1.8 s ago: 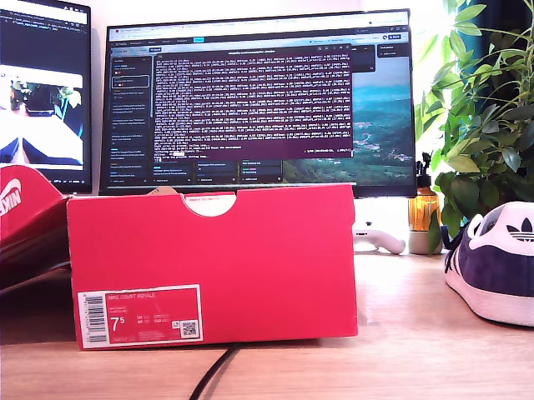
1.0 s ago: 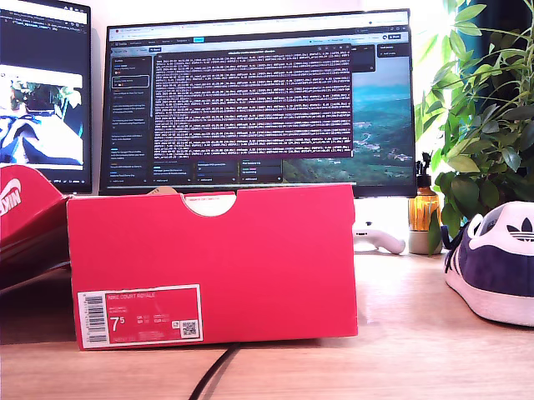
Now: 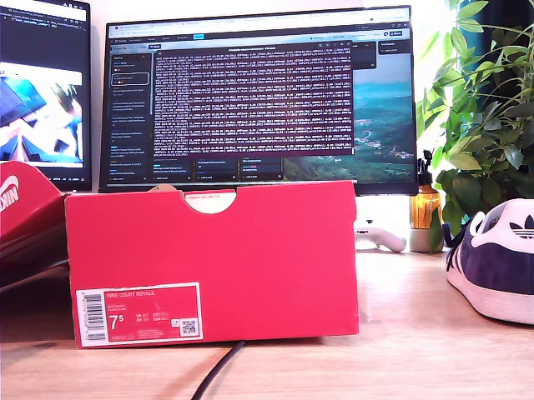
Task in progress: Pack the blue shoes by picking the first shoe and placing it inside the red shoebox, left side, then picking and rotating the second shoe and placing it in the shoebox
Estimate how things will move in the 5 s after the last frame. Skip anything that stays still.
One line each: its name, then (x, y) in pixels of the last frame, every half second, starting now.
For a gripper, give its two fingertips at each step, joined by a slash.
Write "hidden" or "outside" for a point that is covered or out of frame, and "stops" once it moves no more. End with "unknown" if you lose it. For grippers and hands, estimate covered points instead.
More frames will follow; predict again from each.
blue sneaker with white stripes: (502, 262) (502, 262) (502, 262) (502, 262) (502, 262) (502, 262) (398, 164) (305, 115) (232, 166) (195, 211) (180, 233)
left gripper: outside outside (18, 280)/(38, 276) (34, 289)/(49, 285) (42, 293)/(55, 290) stops
right gripper: outside outside (508, 127)/(532, 132) (479, 188)/(522, 188) (460, 257)/(499, 248) (451, 268)/(474, 261) (359, 159)/(377, 160) (272, 95)/(288, 101) (203, 141)/(219, 149) (168, 188)/(184, 196) (158, 188)/(184, 196)

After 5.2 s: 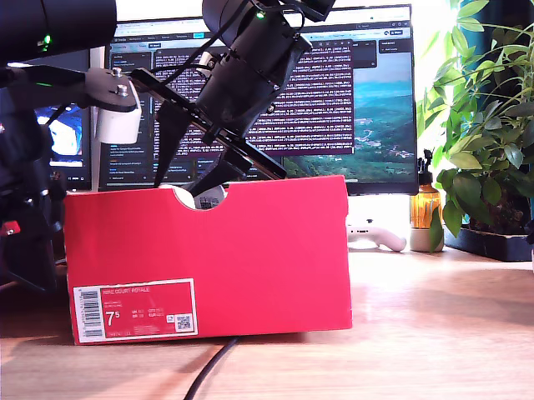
blue sneaker with white stripes: (174, 243) (171, 253) (171, 253) (171, 253) (170, 252) (168, 248) (167, 246) (167, 246) (163, 243) (163, 244) (162, 248)
red shoebox: (208, 261) (209, 262) (209, 264) (209, 264) (207, 264) (201, 264) stops
right gripper: (155, 188)/(185, 196) (192, 182)/(218, 194) (201, 136)/(232, 144) (250, 158)/(256, 156) (264, 247)/(274, 246) (238, 242)/(247, 243) (225, 238)/(235, 240) (223, 234)/(234, 236) (203, 219)/(212, 222) (210, 227)/(220, 230) (216, 242)/(230, 244)

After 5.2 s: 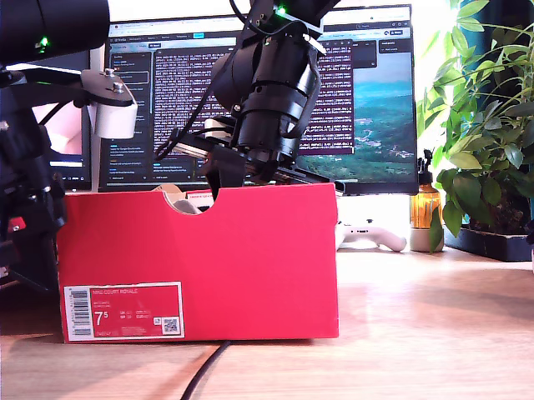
right gripper: (219, 248)/(234, 250) (182, 207)/(227, 210) (182, 213)/(233, 215) (192, 249)/(221, 249) (185, 260)/(206, 261) (171, 243)/(199, 246) (180, 204)/(221, 206) (247, 157)/(292, 164) (345, 107)/(387, 108) outside outside

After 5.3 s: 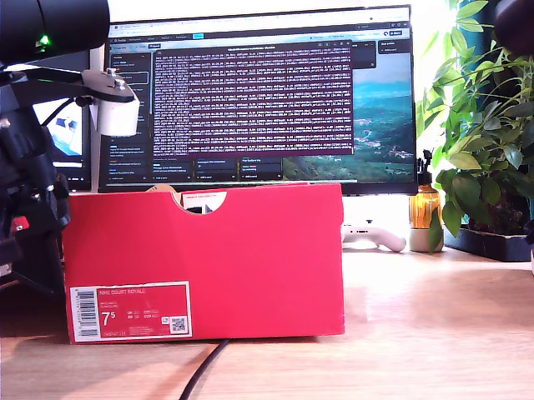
blue sneaker with white stripes: hidden hidden hidden (500, 220) (400, 105) (316, 60) (290, 121) (280, 184) (272, 233) (265, 238) hidden
right gripper: outside outside outside outside (459, 102)/(471, 105) (369, 64)/(379, 67) (316, 102)/(325, 106) (287, 150)/(296, 153) (281, 202)/(289, 204) (276, 209)/(283, 208) (266, 209)/(273, 206)

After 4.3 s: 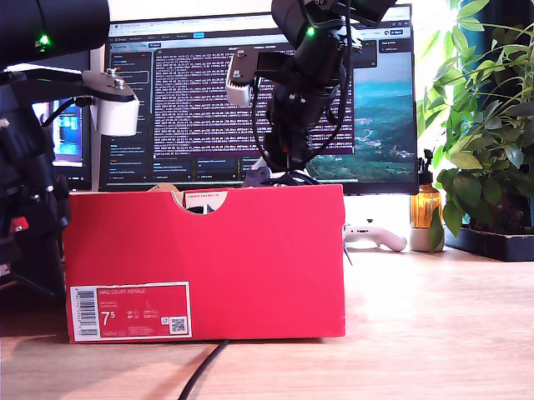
left gripper: (54, 297)/(65, 295) (55, 297)/(65, 295) (55, 298)/(66, 296) (58, 299)/(68, 297) (3, 312)/(16, 306) (27, 177)/(33, 175) (29, 137)/(35, 134) (32, 106)/(37, 102) outside outside outside
right gripper: (279, 208)/(287, 208) (270, 209)/(277, 207) (260, 210)/(267, 205) (295, 150)/(302, 144) (329, 145)/(335, 143) (354, 132)/(360, 131) (425, 126)/(432, 124) (481, 122)/(490, 119) outside outside outside

